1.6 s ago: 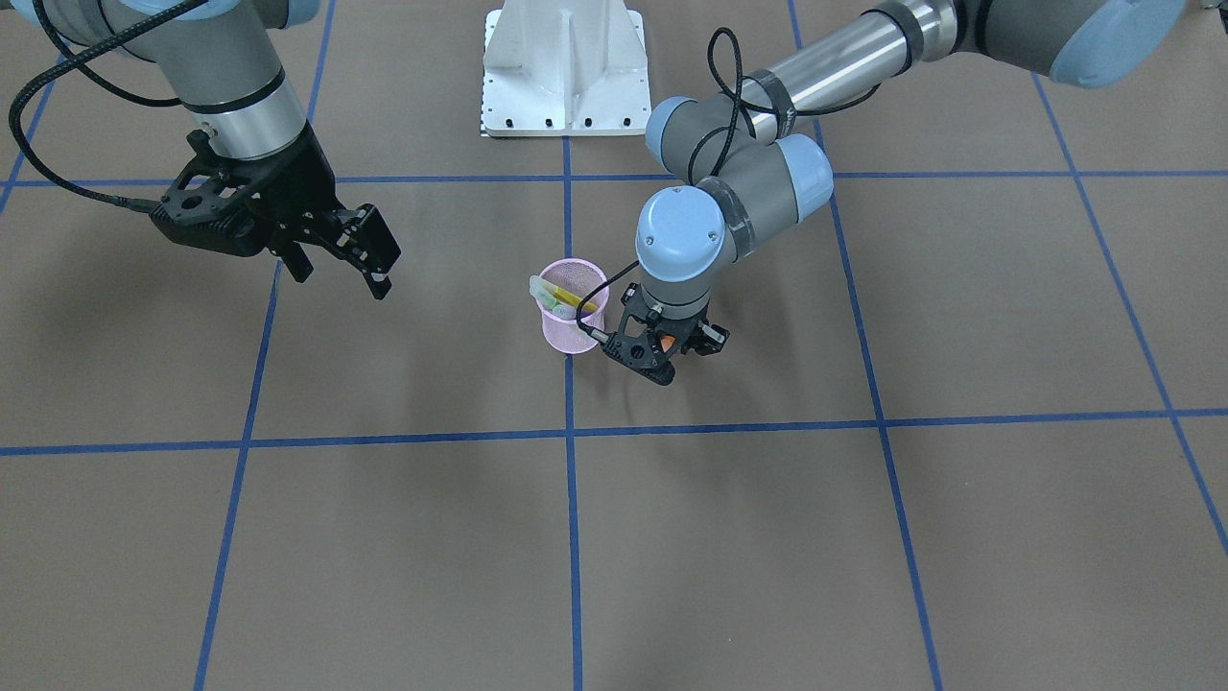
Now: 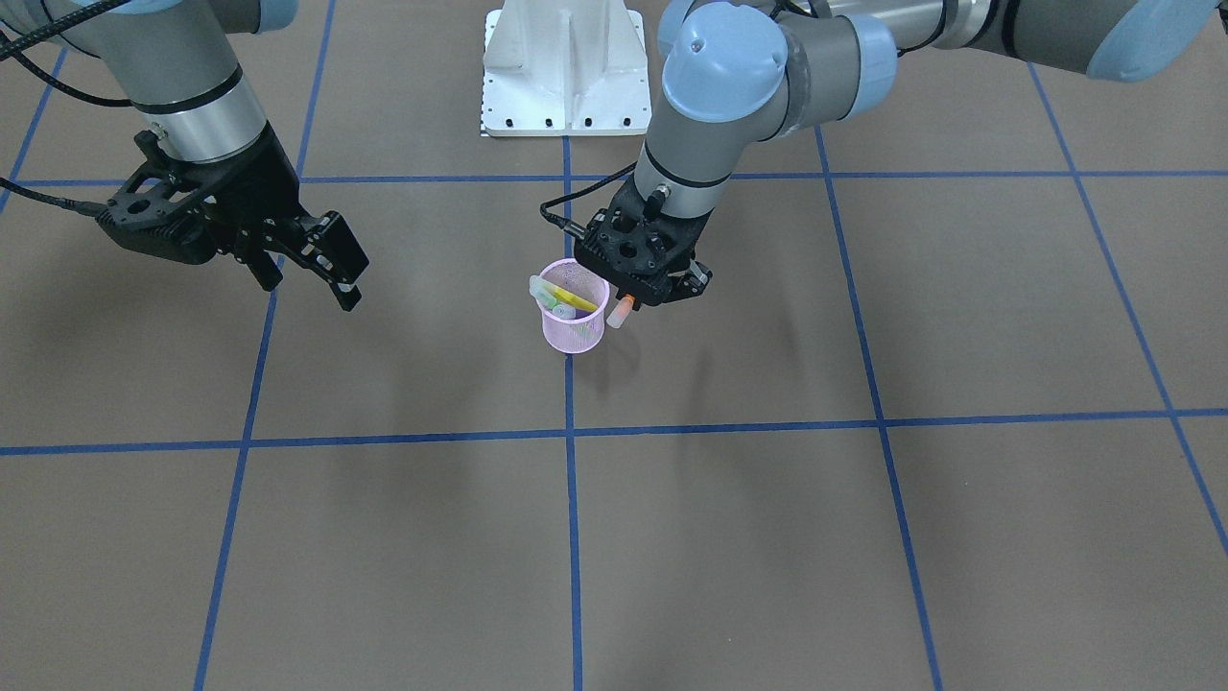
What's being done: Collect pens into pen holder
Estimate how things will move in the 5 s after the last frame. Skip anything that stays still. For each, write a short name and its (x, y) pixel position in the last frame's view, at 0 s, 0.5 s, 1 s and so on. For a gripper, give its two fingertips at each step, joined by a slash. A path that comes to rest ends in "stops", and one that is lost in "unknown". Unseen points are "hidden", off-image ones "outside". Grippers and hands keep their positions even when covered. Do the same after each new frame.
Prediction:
orange highlighter pen: (626, 303) (612, 298) (598, 292) (585, 284) (570, 261) (572, 274) (574, 287) (576, 300) stops
robot's left gripper: (630, 305)/(618, 298) (610, 333)/(598, 324) (595, 319)/(582, 310) (588, 284)/(576, 276) (569, 260)/(558, 252) (578, 265)/(553, 247) (604, 266)/(544, 225) (699, 296)/(634, 260) (889, 375)/(815, 346) (1068, 372)/(988, 360) (1224, 329)/(1140, 317)
robot's right gripper: (350, 306)/(277, 288) (343, 309)/(270, 291) (339, 313)/(266, 294) (339, 316)/(266, 297) (340, 317)/(266, 298) (340, 317)/(267, 299) (335, 318)/(263, 299) (268, 329)/(191, 312) (93, 342)/(4, 330) outside outside

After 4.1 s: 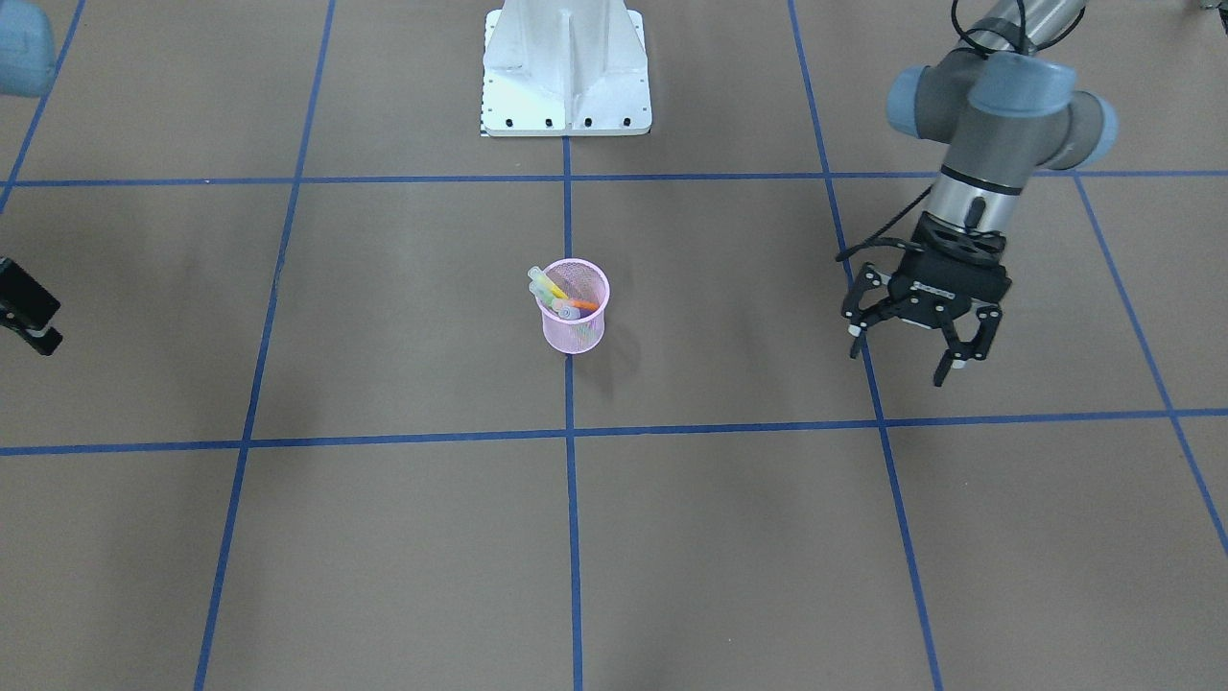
robot's left gripper: (934, 384)/(858, 358) (1101, 362)/(1021, 351) outside/(1171, 306) outside outside outside outside outside outside outside outside
robot's right gripper: (53, 346)/outside outside outside outside outside outside outside outside outside outside outside

